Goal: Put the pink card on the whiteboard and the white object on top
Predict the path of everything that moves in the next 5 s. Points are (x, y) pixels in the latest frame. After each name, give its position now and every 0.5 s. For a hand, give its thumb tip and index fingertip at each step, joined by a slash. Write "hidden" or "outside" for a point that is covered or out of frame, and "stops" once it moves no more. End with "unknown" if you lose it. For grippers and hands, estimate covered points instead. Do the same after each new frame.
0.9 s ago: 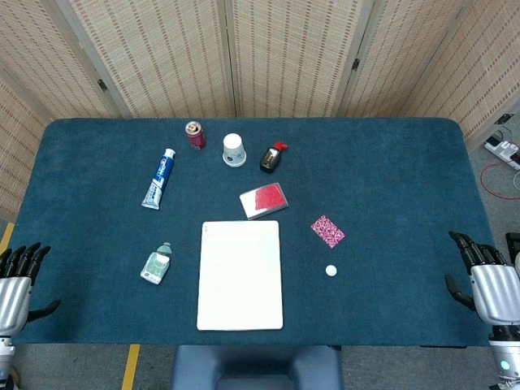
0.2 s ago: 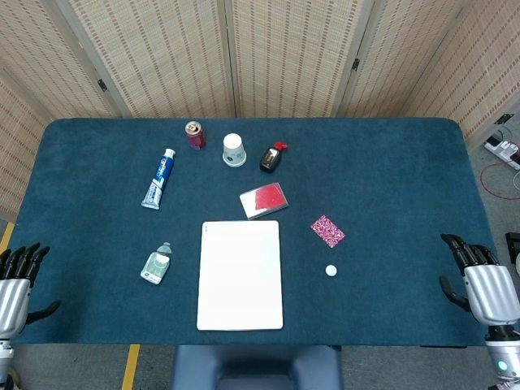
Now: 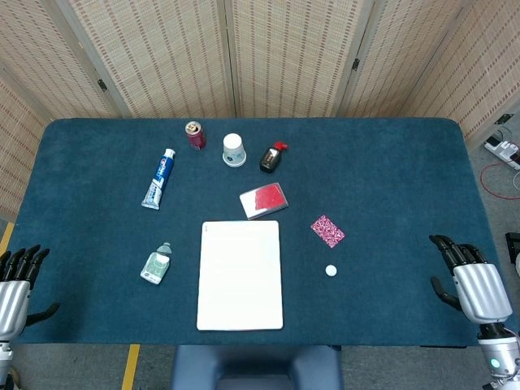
pink patterned card: (327, 232) (327, 232) (327, 232) (327, 232) (327, 232) (327, 232) (328, 232) (324, 233) (295, 243) (266, 251) (254, 254)
left robot hand: (59, 304)/(50, 249) (58, 305)/(48, 251) (54, 309)/(45, 254) (57, 310)/(47, 255) (54, 314)/(45, 262) (54, 317)/(45, 266) (54, 316)/(45, 266) (54, 317)/(45, 266) (52, 317)/(43, 266) (48, 318)/(38, 268) (45, 318)/(36, 268)
right robot hand: (432, 277)/(429, 236) (396, 273)/(386, 236) (365, 270)/(350, 241) (353, 250)/(340, 222) (341, 243)/(318, 213) (333, 244)/(312, 219) (332, 242)/(314, 219) (327, 243)/(310, 221) (297, 252)/(279, 233) (269, 258)/(248, 240) (269, 258)/(241, 237)

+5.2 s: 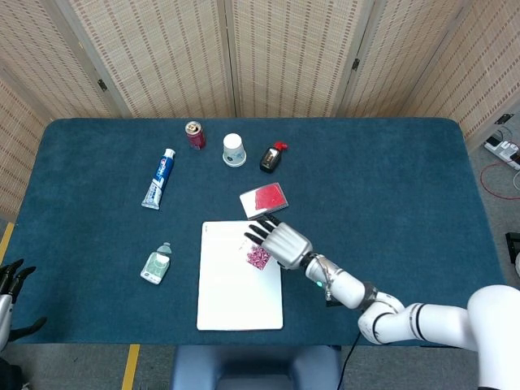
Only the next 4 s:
small white round magnet: hidden (331, 271) (331, 271) (331, 271) (331, 271) (330, 270) (320, 266) (279, 259) (259, 254)
left robot hand: (45, 318)/(36, 267) (53, 316)/(44, 265) (55, 315)/(46, 264) (55, 316)/(46, 265) (55, 317)/(45, 266) (53, 317)/(44, 266) (52, 317)/(42, 266) (50, 316)/(40, 265) (46, 317)/(36, 266)
right robot hand: (275, 257)/(245, 234) (322, 265)/(299, 241) (342, 282)/(325, 259) (338, 280)/(323, 259) (335, 277)/(324, 262) (334, 276)/(324, 263) (323, 272)/(314, 260) (284, 264)/(271, 252) (265, 260)/(251, 247)

